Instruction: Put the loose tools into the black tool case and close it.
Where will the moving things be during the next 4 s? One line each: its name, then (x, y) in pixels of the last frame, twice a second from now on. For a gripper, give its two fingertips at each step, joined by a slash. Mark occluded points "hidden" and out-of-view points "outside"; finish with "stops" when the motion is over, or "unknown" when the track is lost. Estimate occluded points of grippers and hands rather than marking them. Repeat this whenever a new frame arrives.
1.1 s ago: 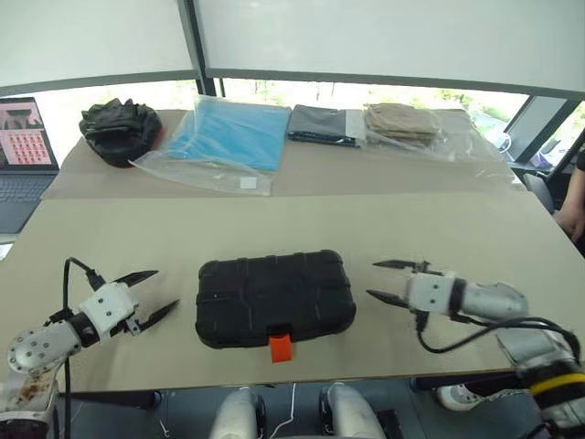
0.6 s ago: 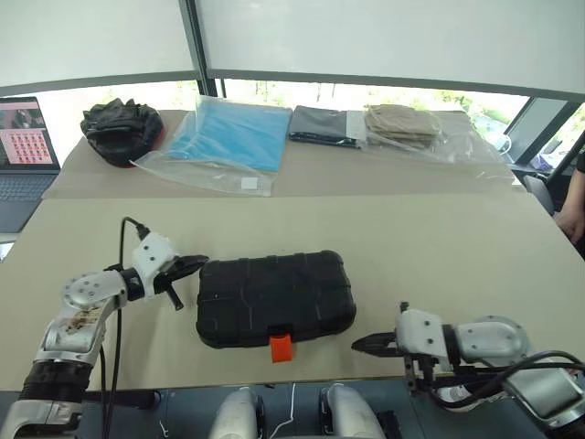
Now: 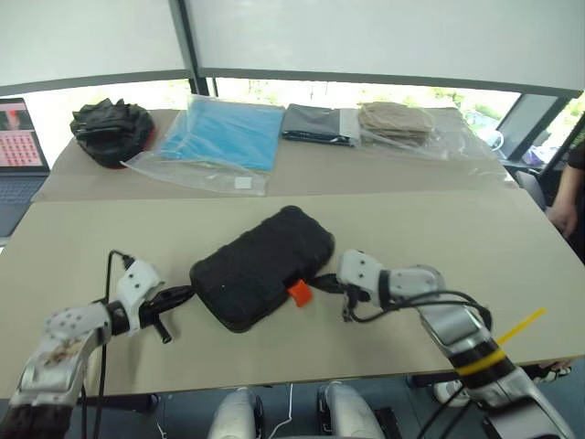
left gripper: (195, 287)/(195, 292) (223, 268)/(223, 272) (253, 243)/(254, 247) (274, 242)/(274, 246) (270, 244)/(270, 248) (269, 246)/(269, 249) stops
right gripper: (308, 280)/(308, 284) (309, 278)/(309, 281) (312, 287)/(312, 290) (300, 286)/(300, 290) (296, 284)/(296, 288) (290, 274)/(290, 278) (286, 265)/(286, 269) (299, 278)/(299, 281) (288, 281)/(288, 284)

